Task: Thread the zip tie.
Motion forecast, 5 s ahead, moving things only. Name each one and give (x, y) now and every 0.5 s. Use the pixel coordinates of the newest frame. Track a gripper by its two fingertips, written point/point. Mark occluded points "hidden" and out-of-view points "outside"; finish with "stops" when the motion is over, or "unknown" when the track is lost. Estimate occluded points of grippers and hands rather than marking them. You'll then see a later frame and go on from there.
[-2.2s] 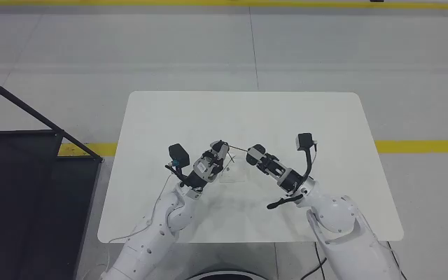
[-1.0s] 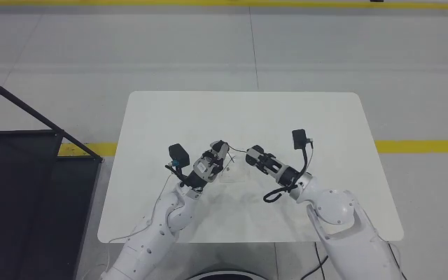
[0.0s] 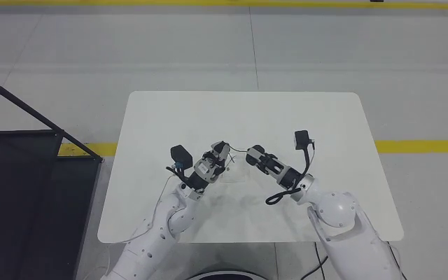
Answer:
black zip tie: (230, 153) (230, 153) (232, 154) (234, 155) stops
robot's left gripper: (227, 142)/(228, 143) (229, 143)/(229, 143) (232, 144)/(232, 144) (233, 145)/(234, 146) (236, 147)/(236, 147) (236, 146)/(236, 147) (236, 147)/(236, 147) (239, 149)/(239, 150) (235, 146)/(235, 147) stops

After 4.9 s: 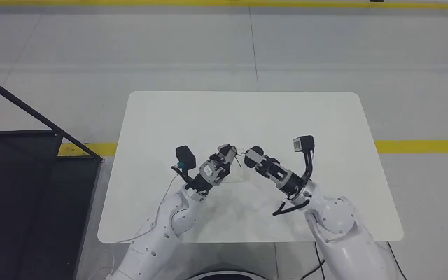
black zip tie: (237, 153) (240, 150) (242, 148) (244, 148) (244, 148) (247, 146) (247, 144) (245, 143) (240, 142) stops
robot's left gripper: (234, 146)/(234, 146) (233, 146)/(234, 146) (236, 147)/(236, 147) (237, 148)/(237, 148) (240, 149)/(240, 150) (227, 140)/(227, 140) stops
robot's right gripper: (246, 151)/(246, 151) (252, 148)/(252, 148) (254, 146)/(254, 146) (256, 145)/(255, 145) (256, 145)/(256, 145) (264, 145)/(263, 145) (263, 145)/(263, 145) (261, 143)/(261, 144) (256, 144)/(256, 144) stops

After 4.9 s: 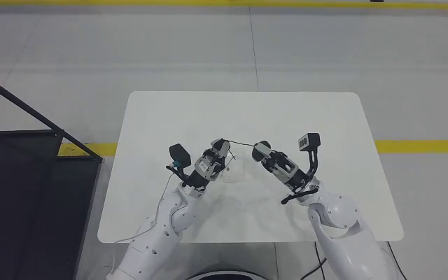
robot's right gripper: (255, 144)/(255, 144) (255, 144)/(255, 145) (256, 145)/(256, 145) (255, 145)/(255, 145) (254, 145)/(254, 145) (249, 146)/(249, 146) (249, 147)/(249, 147) (248, 148)/(248, 149) (247, 150)/(247, 150) (249, 149)/(249, 149) (252, 147)/(252, 147)

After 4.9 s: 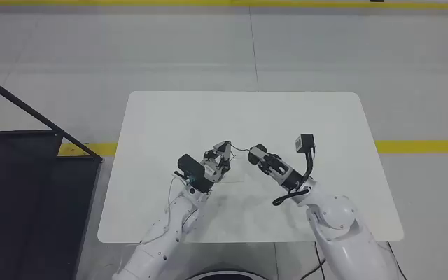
robot's right gripper: (250, 148)/(250, 148) (256, 146)/(256, 146) (258, 147)/(258, 147) (252, 148)/(252, 148) (254, 145)/(254, 146) (259, 145)/(254, 158) (245, 144)/(244, 156) (238, 147)/(238, 155) (236, 149)/(236, 152) stops

